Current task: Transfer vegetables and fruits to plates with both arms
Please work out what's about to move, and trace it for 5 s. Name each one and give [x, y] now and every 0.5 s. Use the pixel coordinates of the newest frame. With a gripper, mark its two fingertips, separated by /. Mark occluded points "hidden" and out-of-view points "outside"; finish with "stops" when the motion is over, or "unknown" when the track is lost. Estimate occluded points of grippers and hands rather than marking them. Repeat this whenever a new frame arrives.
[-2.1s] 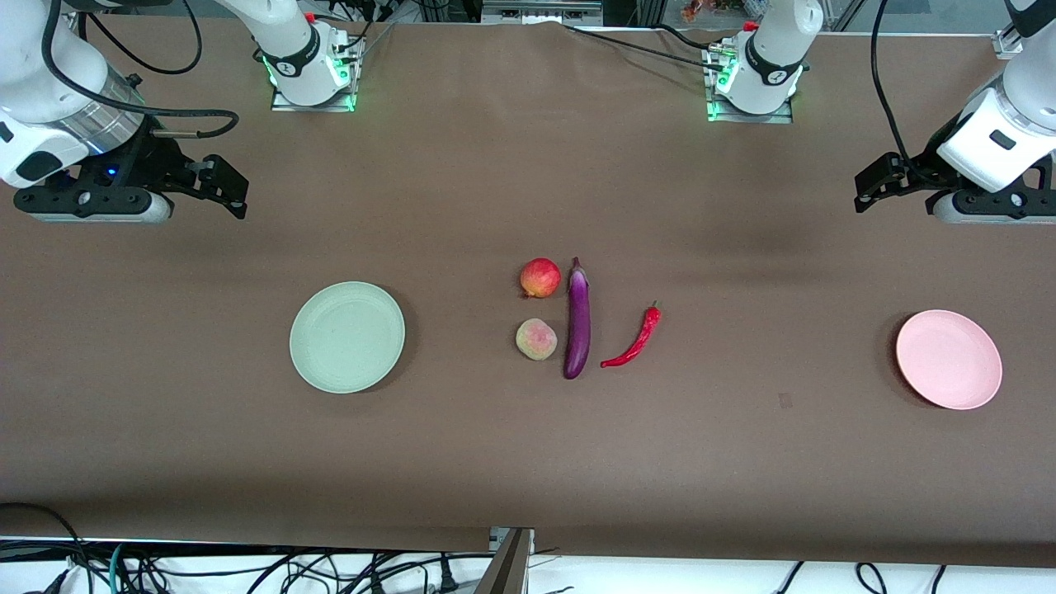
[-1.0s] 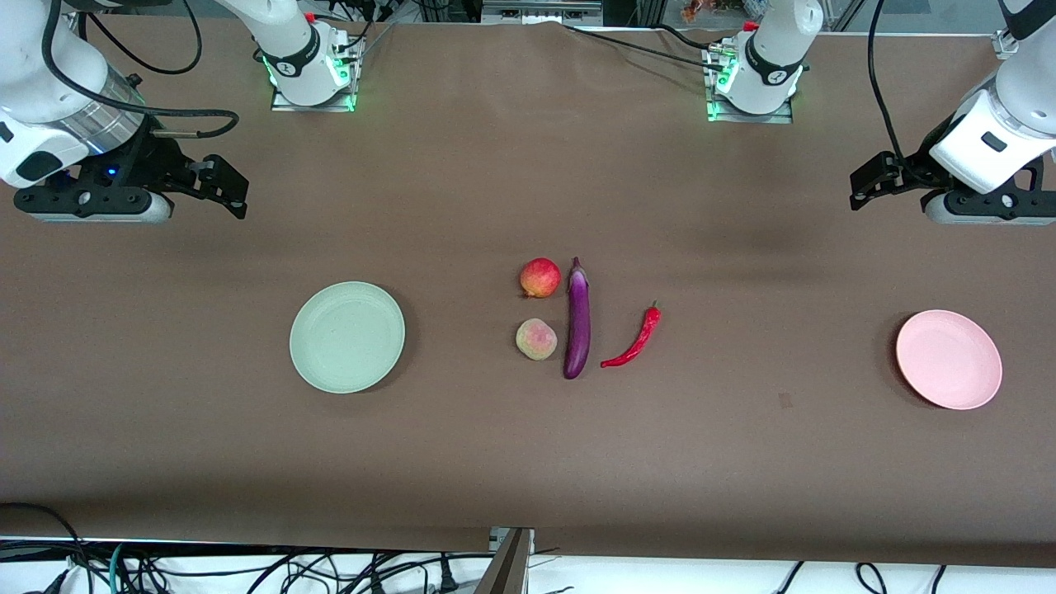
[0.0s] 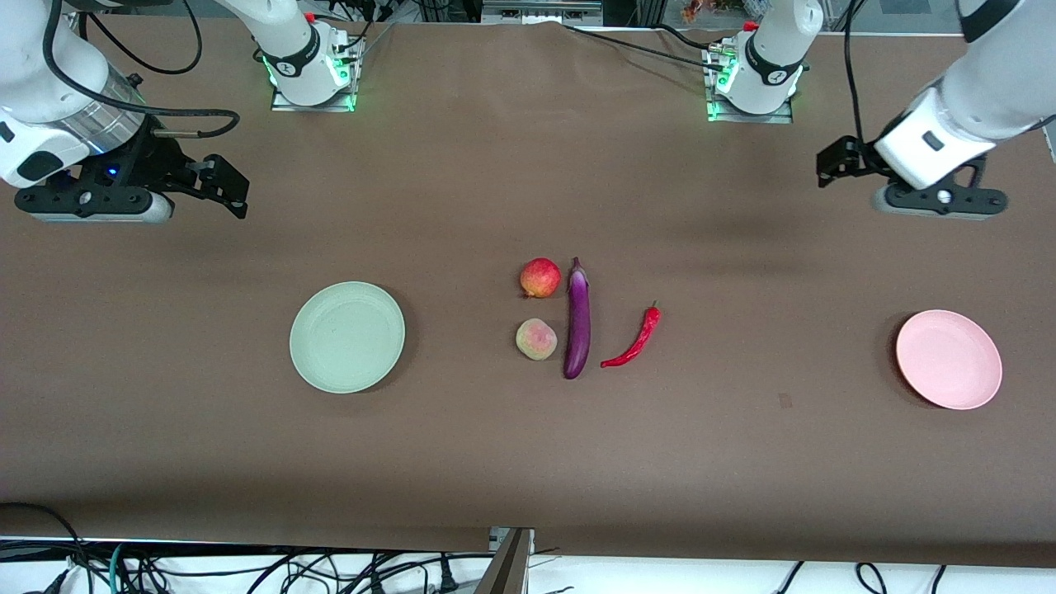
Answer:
red chili pepper: [637, 340] [637, 340] [637, 340] [637, 340] [636, 341] [673, 343] [796, 349] [919, 362] [938, 374] [954, 376] [961, 376]
robot's left gripper: [823, 182]/[887, 187] [756, 211]/[812, 223] [662, 294]/[708, 310] [623, 316]/[662, 335] [619, 324]/[652, 340] [655, 335]/[663, 339] [816, 336]/[824, 342] [943, 352]/[952, 359] [975, 359]/[985, 366] [965, 354]/[1005, 381] [947, 338]/[996, 375]
robot's right gripper: [174, 213]/[241, 214] [174, 213]/[241, 214] [174, 213]/[241, 214] [174, 213]/[242, 214] [174, 213]/[242, 214] [201, 219]/[267, 218] [266, 248]/[324, 246] [419, 267]/[469, 269] [513, 267]/[557, 273] [511, 271]/[554, 276] [514, 277]/[553, 280]

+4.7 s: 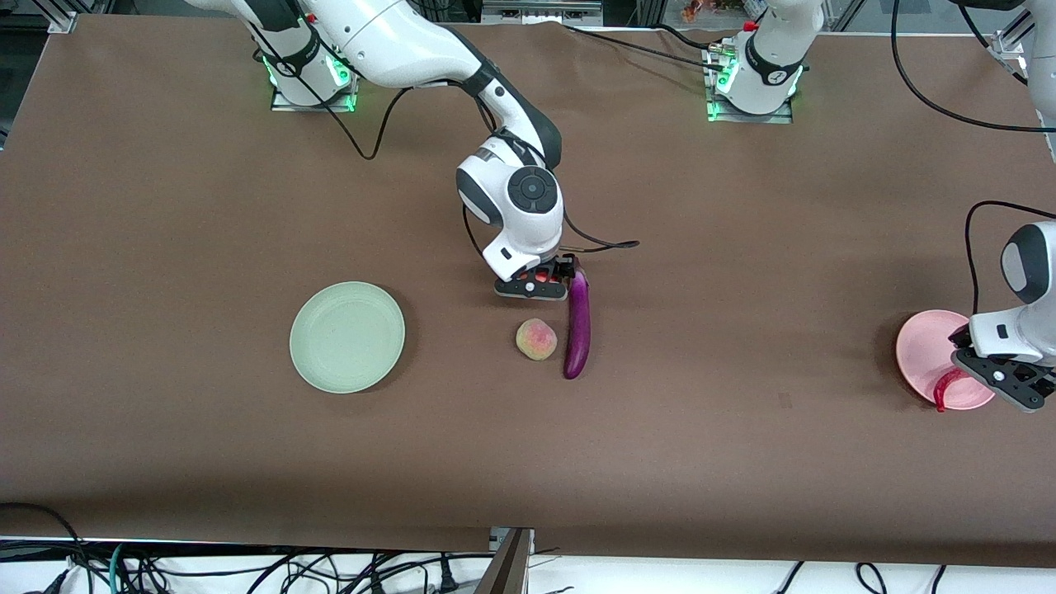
red pomegranate: [540, 277] [540, 277] [516, 296] [422, 331] [337, 355] [313, 359] stops
purple eggplant: [578, 320] [578, 320] [578, 320] [578, 320] [578, 320] [580, 320] [605, 324] [646, 330] [797, 332] [917, 342] [958, 350]
robot's left gripper: [961, 354]/[1010, 387] [935, 325]/[985, 360] [803, 301]/[856, 318] [631, 306]/[679, 310] [568, 312]/[612, 305] [562, 317]/[603, 307] [575, 316]/[592, 312] [637, 318]/[654, 315] [789, 316]/[809, 319] [935, 332]/[954, 341] [959, 342]/[976, 353]
robot's right gripper: [511, 274]/[554, 278] [515, 278]/[552, 281] [489, 293]/[528, 297] [400, 323]/[442, 319] [298, 355]/[340, 346] [284, 359]/[323, 350] [289, 358]/[331, 349] [314, 358]/[360, 350] [429, 336]/[476, 334] [502, 331]/[547, 332] [506, 340]/[550, 340]

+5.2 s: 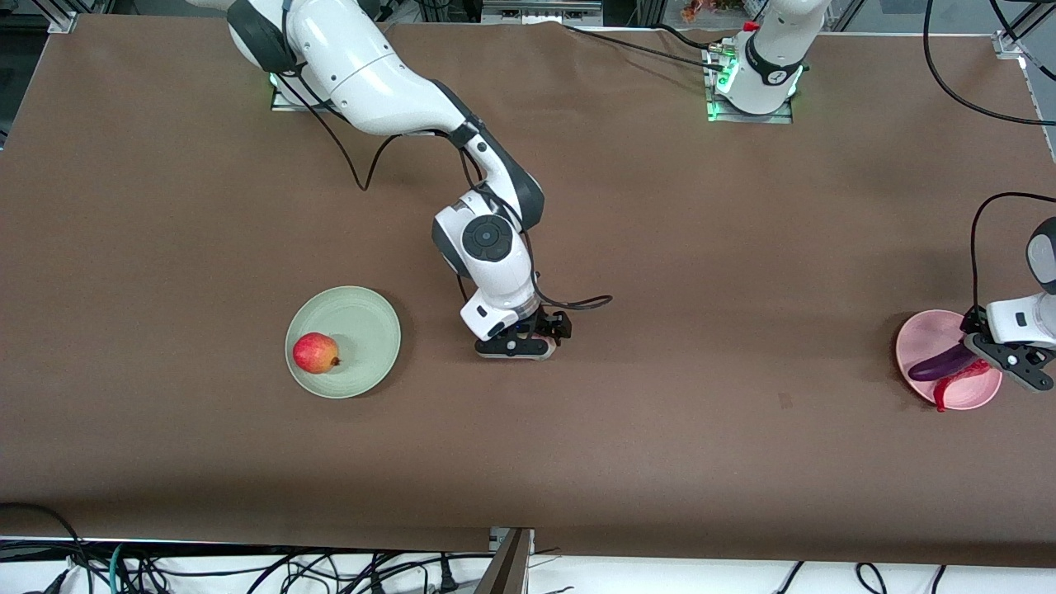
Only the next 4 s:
pale pink peach: [536, 338] [524, 350] [463, 347] [394, 341] [359, 339] stops
robot's left gripper: [967, 339]/[984, 351] [959, 332]/[1003, 364] [966, 301]/[1021, 335] [961, 257]/[1025, 292] [923, 241]/[985, 275] [904, 237]/[971, 250] [906, 220]/[971, 227] stops
robot's right gripper: [510, 339]/[553, 341] [505, 351]/[542, 353] [431, 361]/[471, 360] [345, 354]/[383, 346] [334, 346]/[372, 338] [323, 345]/[369, 335] [306, 338]/[355, 326] [255, 279]/[311, 265] [205, 231]/[268, 217]

